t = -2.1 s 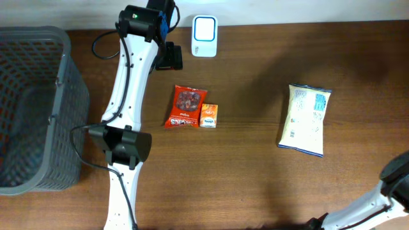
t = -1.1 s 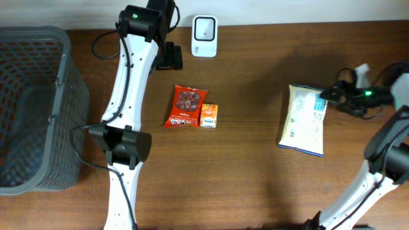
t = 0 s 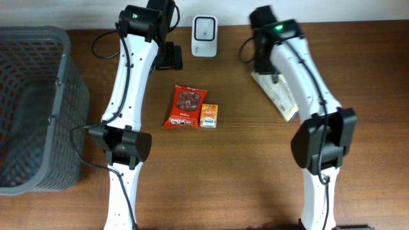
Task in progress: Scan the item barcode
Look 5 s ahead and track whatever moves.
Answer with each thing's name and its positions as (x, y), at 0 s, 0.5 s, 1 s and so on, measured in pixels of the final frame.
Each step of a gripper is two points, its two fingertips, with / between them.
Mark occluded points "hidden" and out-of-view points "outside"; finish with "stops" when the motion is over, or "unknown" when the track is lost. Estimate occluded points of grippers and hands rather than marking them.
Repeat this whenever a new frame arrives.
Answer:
pale yellow snack bag: (281, 91) (279, 97) (281, 98) (279, 95) (273, 92) (270, 93) (272, 97) (274, 100) (273, 101) (275, 100) (272, 98)
robot's right gripper: (278, 68)/(280, 68) (250, 90)/(269, 83) (262, 86)/(262, 86) (245, 82)/(268, 74) (265, 82)/(265, 82) (247, 65)/(247, 65) (309, 82)/(316, 87) (282, 106)/(287, 107) (283, 90)/(290, 91) (282, 100)/(308, 104) (279, 99)/(280, 100)

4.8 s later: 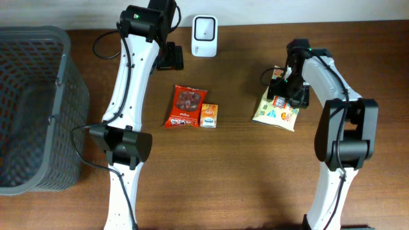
pale yellow snack bag: (279, 100) (262, 95) (258, 88) (229, 66) (209, 20) (246, 28) (398, 86) hidden (403, 105) stops
small orange tissue pack: (209, 116) (209, 116) (209, 116) (209, 116) (209, 116) (209, 116) (209, 116) (209, 116) (209, 115) (211, 111) (233, 77)
robot's right gripper: (270, 101)/(292, 106) (258, 95)/(280, 106) (262, 95)/(263, 95) (228, 73)/(228, 73) (214, 16)/(214, 16) (228, 17)/(228, 17) outside (257, 95)/(280, 102) (213, 121)/(218, 123) (225, 119)/(226, 119) (237, 83)/(237, 83)

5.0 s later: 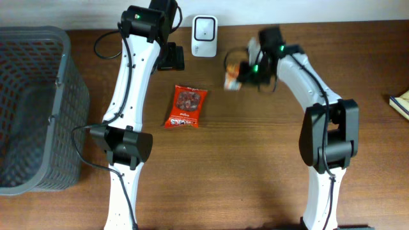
pale yellow snack bag: (403, 105) (403, 105) (403, 105) (402, 103) (402, 96) stops
small orange tissue pack: (233, 77) hidden hidden hidden (402, 123) stops
red candy packet: (186, 107) (186, 107) (186, 107) (186, 107) (186, 107) (186, 107) (186, 107) (205, 106) (251, 106) (248, 101) (237, 82)
robot's right gripper: (237, 83)/(237, 83) (212, 19)/(213, 19) (371, 37)/(371, 37) outside (399, 108)/outside (267, 50)/(290, 58) (191, 99)/(209, 106) (235, 112)/(235, 112) (239, 106)/(265, 107) (255, 108)/(263, 108) (237, 83)/(237, 83)

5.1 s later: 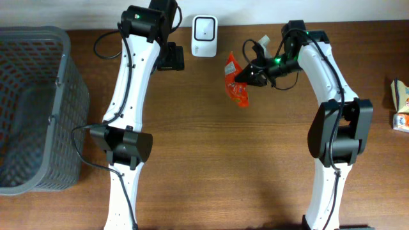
red candy packet: (235, 80) (223, 59) (214, 34) (208, 10) hidden hidden hidden (390, 118) stops
robot's right gripper: (236, 80)/(236, 80) (224, 70)/(224, 70) (223, 37)/(223, 37) (211, 26)/(212, 26) (272, 12)/(272, 12) outside (293, 140)/(324, 153) (247, 145)/(276, 140) (272, 147)/(302, 130) (282, 140)/(319, 127) (283, 142)/(316, 135)

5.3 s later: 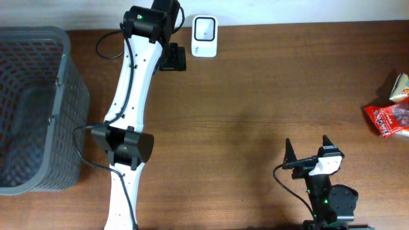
robot's left gripper: (145, 69)/(178, 68) (145, 69)/(178, 68) (146, 70)/(178, 69) (158, 79)/(189, 79) (136, 121)/(169, 121) (126, 144)/(158, 145) (120, 146)/(151, 146) (114, 145)/(148, 147) (108, 146)/(143, 146) stops

